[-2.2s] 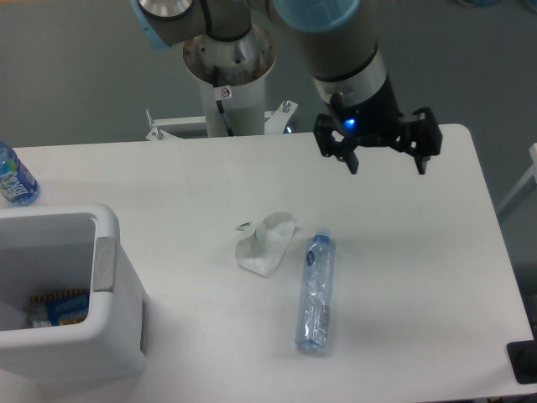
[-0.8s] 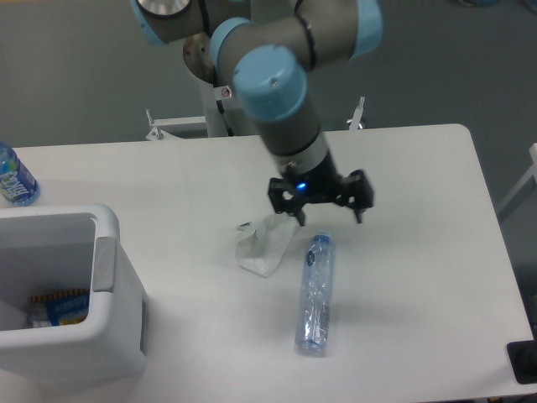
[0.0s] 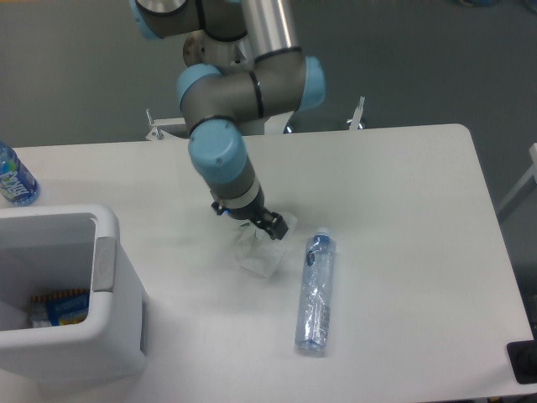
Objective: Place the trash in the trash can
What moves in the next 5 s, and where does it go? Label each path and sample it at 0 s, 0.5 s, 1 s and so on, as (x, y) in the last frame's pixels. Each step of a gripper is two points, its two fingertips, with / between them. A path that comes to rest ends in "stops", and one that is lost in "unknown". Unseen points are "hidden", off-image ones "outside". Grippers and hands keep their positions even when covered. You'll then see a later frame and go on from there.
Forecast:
crumpled white plastic wrapper: (266, 243) (266, 243) (271, 246) (268, 257) (196, 263) (106, 268) (35, 270) (60, 301) stops
gripper: (275, 232)/(240, 211) (260, 239)/(230, 218) (250, 236)/(250, 236) (242, 240)/(242, 240) (244, 261)/(244, 261) (92, 254)/(92, 254) (11, 263)/outside (76, 266)/outside (267, 272)/(200, 283) (328, 294)/(271, 298) (346, 314)/(295, 314)

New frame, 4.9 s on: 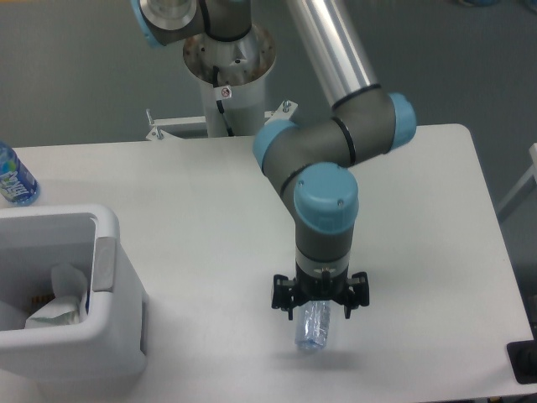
clear empty plastic bottle: (315, 291) (315, 291) (315, 291) (315, 291) (315, 291) (315, 291) (316, 290) (318, 289) (324, 297) (328, 309) (282, 286)
gripper: (346, 311)/(294, 312) (347, 326)/(298, 326) (338, 335)/(291, 332) (335, 340)/(289, 336) (335, 338)/(290, 333) (331, 338)/(295, 334) (328, 338)/(298, 334) (327, 337)/(302, 333) (339, 341)/(313, 338) (355, 360)/(321, 361) (338, 316)/(298, 320)

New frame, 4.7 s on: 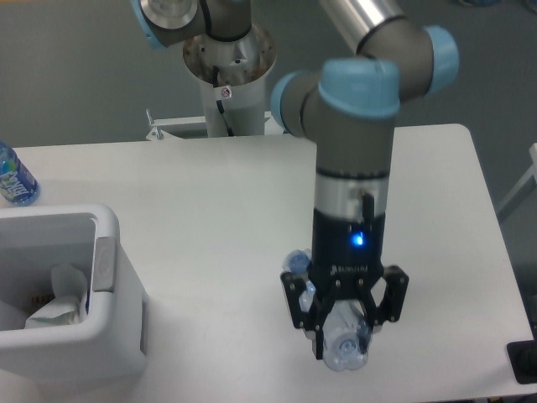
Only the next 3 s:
clear empty plastic bottle: (326, 310) (260, 274) (183, 272) (106, 270) (29, 268) (61, 294) (77, 300)
gripper: (357, 354)/(320, 356) (297, 304)/(254, 307) (148, 285)/(99, 281) (44, 284)/outside (6, 317)/outside (36, 334)/outside (172, 319)/(83, 312)

